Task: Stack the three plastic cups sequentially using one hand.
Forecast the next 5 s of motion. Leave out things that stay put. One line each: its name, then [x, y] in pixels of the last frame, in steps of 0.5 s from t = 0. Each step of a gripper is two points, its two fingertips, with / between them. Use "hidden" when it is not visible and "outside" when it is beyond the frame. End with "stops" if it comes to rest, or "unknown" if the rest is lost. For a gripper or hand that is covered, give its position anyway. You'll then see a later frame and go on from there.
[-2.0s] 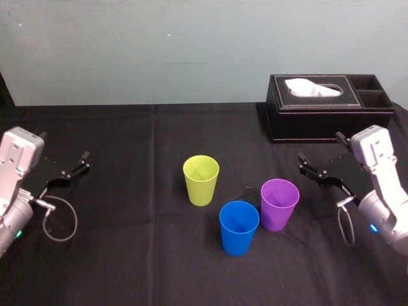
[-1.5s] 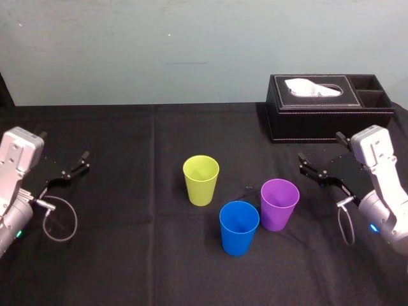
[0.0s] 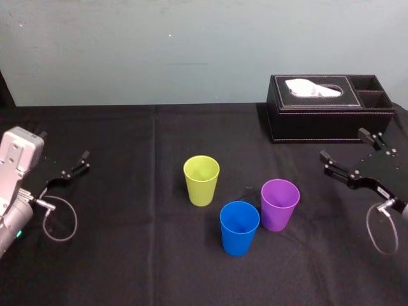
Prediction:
robot's right gripper: [321, 150]/[356, 130] [320, 178]/[353, 156] [307, 217]/[335, 189] [294, 229]/[322, 201] [288, 232]/[315, 204] [283, 228]/[311, 203] [279, 223]/[307, 199] [274, 218]/[302, 195] [268, 216]/[296, 193] [261, 213]/[289, 191] [260, 209]/[289, 187]

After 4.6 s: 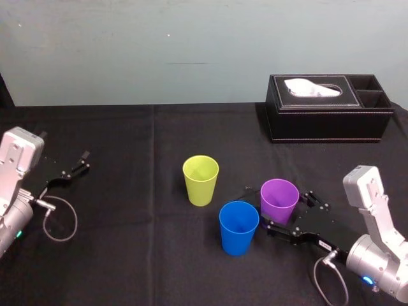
purple plastic cup: [279, 204] [279, 204] [279, 204] [279, 203] [288, 187] [275, 160] [251, 131] [224, 135] [210, 142] [206, 143] [204, 145]
robot's right gripper: [260, 213]/[289, 191] [260, 209]/[289, 187] [263, 206]/[285, 190] [263, 206]/[285, 190] [273, 193]/[296, 176] [269, 150]/[294, 132] [237, 132]/[260, 113] [208, 139]/[230, 119] [195, 146]/[216, 126] [190, 147]/[212, 127] [190, 149]/[211, 130]

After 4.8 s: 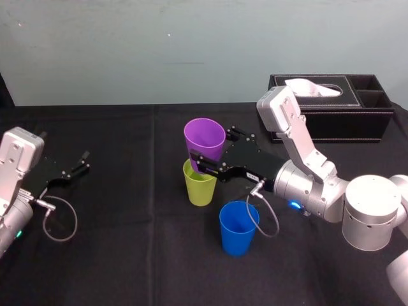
purple plastic cup: [205, 145] [203, 147] [201, 148] [200, 149] [199, 149] [198, 150] [199, 150] [201, 170] [201, 175] stops
robot's right gripper: [190, 149]/[211, 129] [188, 150]/[209, 131] [186, 151]/[207, 132] [185, 153]/[206, 134] [185, 153]/[206, 134] [184, 153]/[205, 134] [184, 153]/[205, 134] [181, 157]/[209, 132] [182, 154]/[210, 129] [195, 134]/[225, 109] [241, 165]/[270, 137]

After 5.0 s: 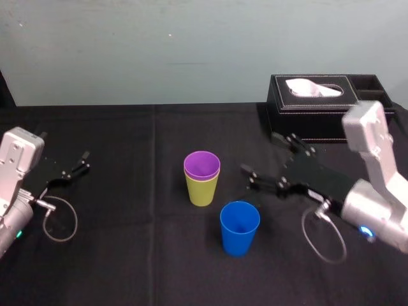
robot's right gripper: [241, 165]/[270, 137] [265, 207]/[292, 179] [261, 242]/[287, 212] [251, 248]/[276, 218] [241, 247]/[266, 216] [237, 244]/[262, 213] [233, 244]/[257, 213] [227, 242]/[252, 211] [223, 240]/[247, 210] [225, 236]/[244, 213] [226, 235]/[244, 213]

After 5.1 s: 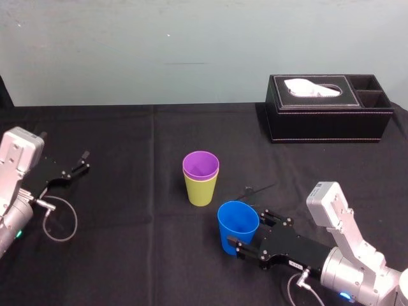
blue plastic cup: [238, 228] [241, 221] [232, 193] [224, 165] [215, 138] [207, 140] [203, 143] [201, 146] [202, 150] [202, 155] [201, 163]
robot's right gripper: [226, 235]/[244, 213] [230, 228]/[248, 207] [235, 181]/[255, 160] [220, 148]/[241, 127] [203, 143]/[223, 123] [195, 145]/[214, 125] [190, 147]/[210, 128] [190, 150]/[209, 131] [190, 154]/[209, 135] [190, 156]/[210, 137] [187, 160]/[214, 133]

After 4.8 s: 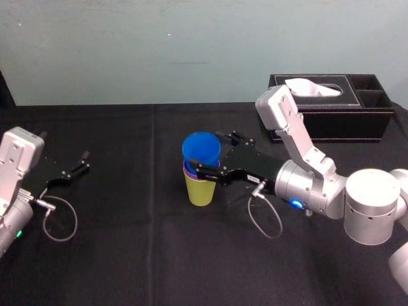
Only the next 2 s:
blue plastic cup: [201, 158] [201, 171] stops
robot's right gripper: [188, 158]/[213, 135] [187, 160]/[214, 133] [213, 148]/[242, 122] [253, 158]/[283, 132] [267, 171]/[296, 146]

